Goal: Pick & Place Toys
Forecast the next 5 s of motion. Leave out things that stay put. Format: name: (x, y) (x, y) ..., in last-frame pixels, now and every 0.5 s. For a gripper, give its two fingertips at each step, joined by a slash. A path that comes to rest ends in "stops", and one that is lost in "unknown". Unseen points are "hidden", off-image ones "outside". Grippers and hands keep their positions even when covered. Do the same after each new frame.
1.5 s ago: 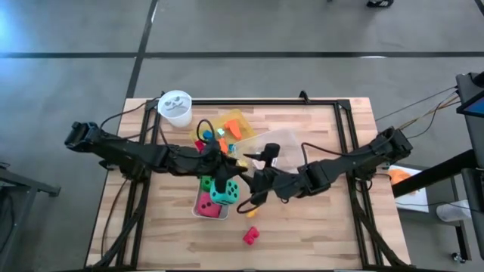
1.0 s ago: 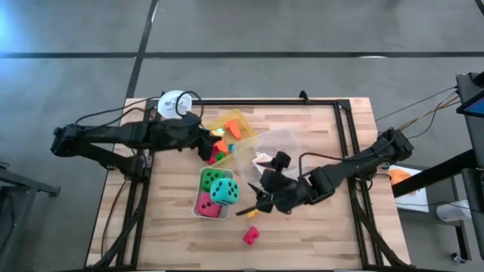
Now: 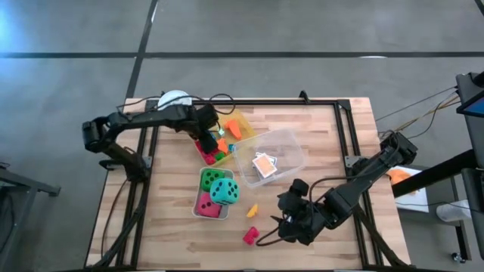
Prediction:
robot's left gripper: (205, 136)/(208, 141) (206, 137)/(209, 141) (207, 138)/(210, 142) (207, 138)/(210, 142) (204, 135)/(212, 146) (200, 132)/(209, 144) (197, 139)/(207, 149) (196, 159)/(205, 172) (196, 166)/(203, 181) (195, 169)/(201, 184) (195, 169)/(201, 184)
robot's right gripper: (272, 216)/(278, 198) (273, 215)/(279, 196) (273, 214)/(280, 196) (273, 214)/(280, 196) (273, 214)/(280, 196) (274, 214)/(279, 195) (269, 228)/(263, 209) (264, 225)/(257, 207) (257, 227)/(249, 210) (258, 222)/(250, 207) (256, 216)/(254, 211)

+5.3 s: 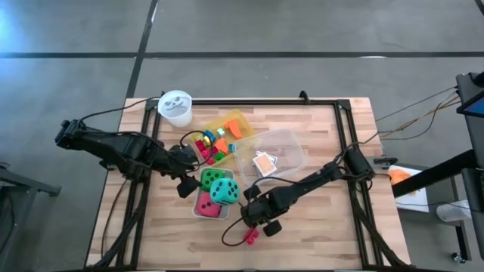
yellow-orange curved block: hidden hidden (262, 194) (252, 176) (246, 167) (243, 165) (240, 163) (240, 161) (234, 151) hidden hidden
robot's left gripper: (195, 169)/(201, 184) (205, 168)/(209, 185) (222, 161)/(226, 179) (237, 162)/(241, 178) (242, 157)/(248, 172) (242, 155)/(248, 170) (243, 157)/(247, 169) (244, 159)/(246, 165) (238, 154)/(240, 159) (213, 124)/(217, 128) (210, 126)/(214, 130)
robot's right gripper: (256, 215)/(254, 212) (260, 216)/(259, 212) (263, 197)/(263, 192) (254, 176)/(255, 172) (248, 170)/(249, 165) (244, 167)/(245, 163) (242, 168)/(242, 164) (242, 168)/(243, 162) (243, 174)/(247, 158) (261, 181)/(269, 165) (273, 198)/(281, 183)

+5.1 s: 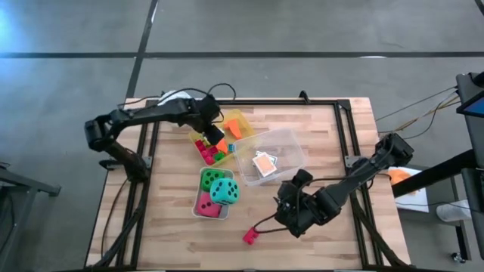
robot's left gripper: (210, 128)/(214, 132) (211, 135)/(215, 139) (212, 137)/(215, 141) (212, 138)/(215, 141) (210, 138)/(215, 144) (209, 136)/(217, 144) (201, 135)/(211, 144) (204, 152)/(212, 164) (199, 178)/(206, 193) (197, 183)/(203, 199) (197, 184)/(203, 199)
robot's right gripper: (274, 197)/(282, 183) (277, 196)/(285, 182) (278, 196)/(286, 182) (278, 196)/(285, 182) (278, 196)/(285, 182) (278, 197)/(286, 183) (278, 197)/(285, 183) (267, 234)/(261, 217) (261, 242)/(254, 227) (256, 243)/(249, 229) (256, 241)/(250, 228)

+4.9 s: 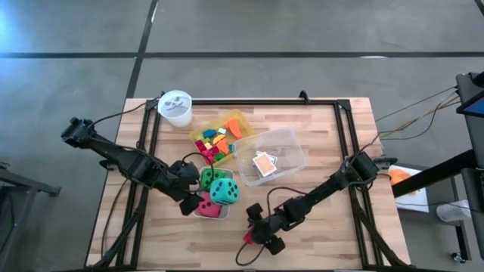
pink building block: (251, 235) (250, 235) (252, 217) (249, 197) (244, 180) (242, 175) (239, 172) (235, 169) (230, 165) (214, 146) hidden
robot's left gripper: (197, 184)/(203, 199) (197, 184)/(203, 199) (211, 189)/(214, 205) (229, 174)/(231, 189) (234, 170)/(238, 184) (239, 163)/(245, 175) (243, 169)/(247, 178) (245, 171)/(246, 175) (242, 173)/(244, 178) (213, 143)/(217, 147) (206, 134)/(210, 137)
robot's right gripper: (257, 241)/(249, 228) (255, 238)/(251, 230) (256, 231)/(253, 222) (247, 197)/(249, 188) (243, 182)/(245, 174) (240, 180)/(243, 171) (239, 177)/(241, 168) (238, 177)/(241, 169) (237, 184)/(242, 166) (248, 186)/(257, 167) (268, 192)/(278, 174)

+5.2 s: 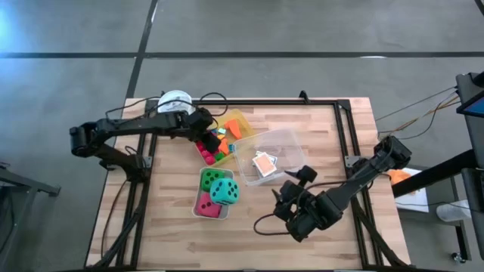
robot's left gripper: (209, 136)/(213, 139) (210, 141)/(214, 143) (211, 142)/(215, 145) (212, 144)/(215, 146) (211, 143)/(216, 147) (209, 142)/(218, 148) (207, 142)/(219, 150) (205, 141)/(216, 150) (202, 132)/(215, 141) (201, 143)/(213, 152) (206, 151)/(206, 152)
robot's right gripper: (273, 188)/(285, 172) (281, 187)/(291, 171) (282, 185)/(292, 169) (282, 185)/(292, 169) (282, 185)/(292, 168) (281, 184)/(292, 168) (282, 184)/(292, 168) (282, 185)/(292, 169) (281, 185)/(292, 169) (280, 186)/(289, 171) (289, 172)/(289, 171)

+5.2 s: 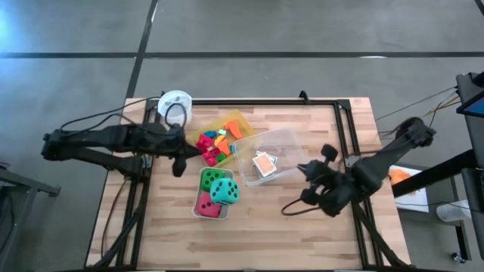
robot's left gripper: (202, 150)/(202, 152) (198, 155)/(199, 156) (200, 164)/(200, 165) (193, 166)/(192, 167) (194, 168)/(193, 170) (195, 168)/(194, 170) (195, 166)/(194, 167) (197, 160)/(197, 161) stops
robot's right gripper: (297, 167)/(297, 167) (304, 162)/(304, 161) (308, 157)/(308, 156) (314, 161)/(314, 160) (321, 164)/(321, 163) (321, 180)/(320, 180) (317, 185)/(317, 185) (311, 172)/(311, 172) stops

